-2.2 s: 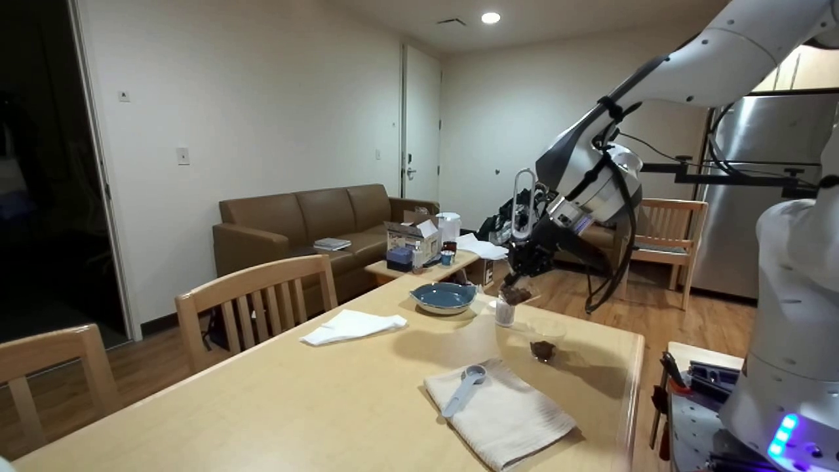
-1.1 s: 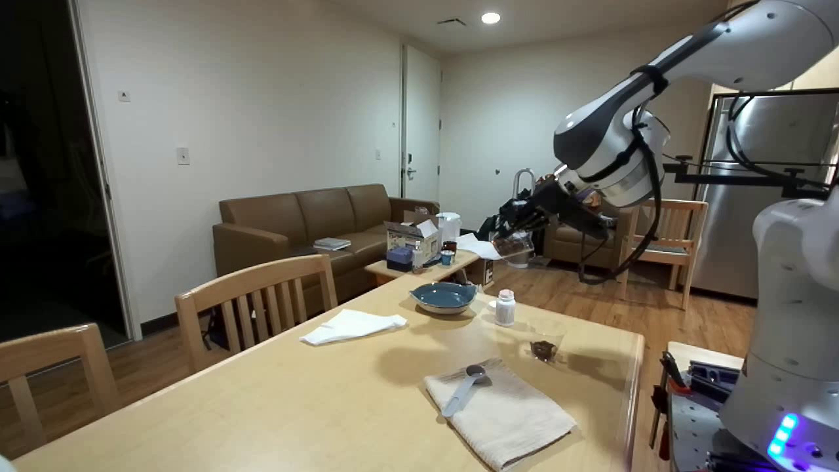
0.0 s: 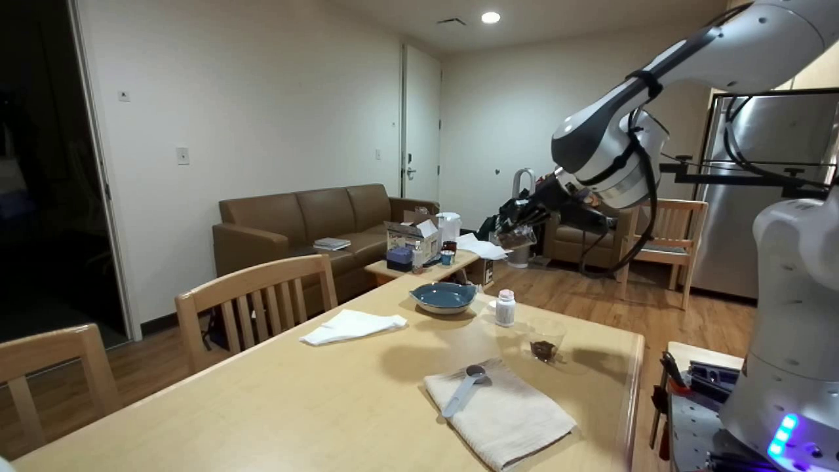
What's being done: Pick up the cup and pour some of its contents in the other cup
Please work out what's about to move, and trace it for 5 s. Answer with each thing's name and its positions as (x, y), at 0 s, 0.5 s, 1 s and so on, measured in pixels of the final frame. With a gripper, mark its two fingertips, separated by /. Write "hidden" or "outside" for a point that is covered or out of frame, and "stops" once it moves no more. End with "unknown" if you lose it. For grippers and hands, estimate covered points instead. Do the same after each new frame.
clear plastic cup with brown pieces: (515, 236) (514, 219) (511, 208) (507, 200) (505, 190) (505, 180) (506, 170) (507, 162) (507, 159) (507, 151) (508, 141)
gripper: (504, 230)/(503, 230) (505, 211)/(503, 211) (503, 216)/(501, 215) (498, 202)/(497, 202) (496, 183)/(495, 183) (497, 180)/(495, 180) (499, 167)/(498, 167) (502, 159)/(501, 159) (501, 159)/(500, 159) (501, 151)/(500, 151) (501, 142)/(500, 142)

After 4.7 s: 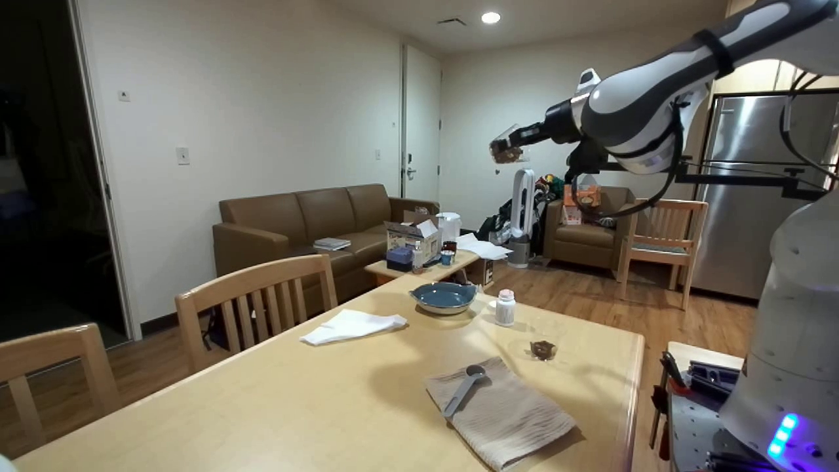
clear plastic cup with brown pieces: (507, 146) (509, 137) (511, 131) (513, 127) (514, 121) (516, 116) (517, 112) (518, 108) (519, 102) stops
gripper: (500, 146)/(499, 147) (502, 138)/(501, 138) (504, 133)/(503, 133) (505, 129)/(504, 129) (507, 123)/(505, 124) (508, 119)/(506, 120) (509, 116)/(507, 116) (509, 109)/(508, 110) stops

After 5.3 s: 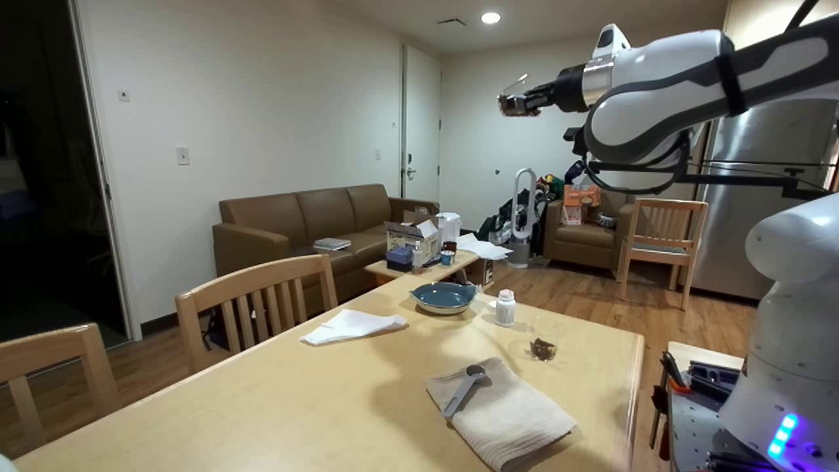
clear plastic cup with brown pieces: (518, 98) (517, 99) (520, 94) (522, 89) (522, 89) (523, 87) (524, 85) (521, 98) (522, 136) (526, 138) (539, 164)
gripper: (509, 102)/(508, 102) (508, 104)/(507, 104) (510, 97)/(509, 98) (511, 93)/(510, 94) (511, 93)/(510, 93) (512, 90)/(511, 90) (514, 87)/(513, 88) (510, 105)/(508, 105) (514, 139)/(512, 140) (516, 137)/(515, 138) (530, 165)/(529, 165)

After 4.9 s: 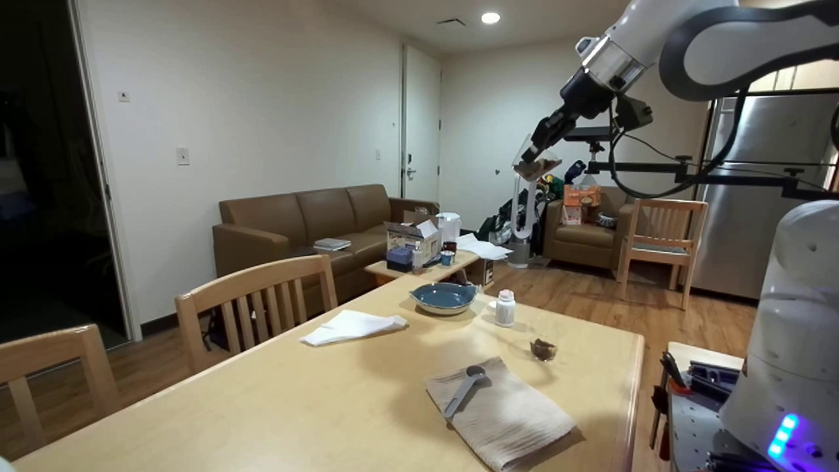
clear plastic cup with brown pieces: (536, 160) (553, 188) (576, 203) (588, 211) (611, 227) (615, 250) (613, 254) (578, 262) (539, 271) (500, 280) (499, 294)
gripper: (527, 159)/(526, 159) (545, 189)/(544, 189) (564, 204)/(564, 205) (589, 213)/(589, 214) (611, 227)/(611, 227) (619, 254)/(620, 255) (617, 257)/(617, 258) (601, 268)/(602, 270) (570, 266)/(571, 268) (499, 290)/(499, 292) (502, 302)/(502, 304)

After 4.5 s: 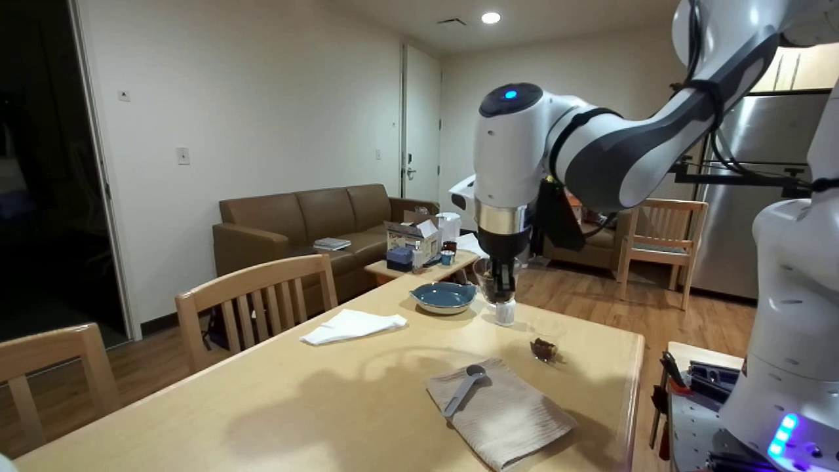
clear plastic cup with brown pieces: (497, 281) (499, 295) (473, 305) (448, 308) (427, 308) (405, 308) (411, 312) (416, 322) (413, 347) (408, 357) (408, 358)
gripper: (498, 291)/(499, 293) (501, 303)/(502, 305) (467, 313)/(467, 314) (459, 311)/(459, 313) (420, 321)/(420, 323) (402, 318)/(402, 320) (408, 314)/(408, 315) (418, 331)/(418, 333) (408, 356)/(408, 358) (405, 360)/(405, 362) (405, 347)/(403, 362)

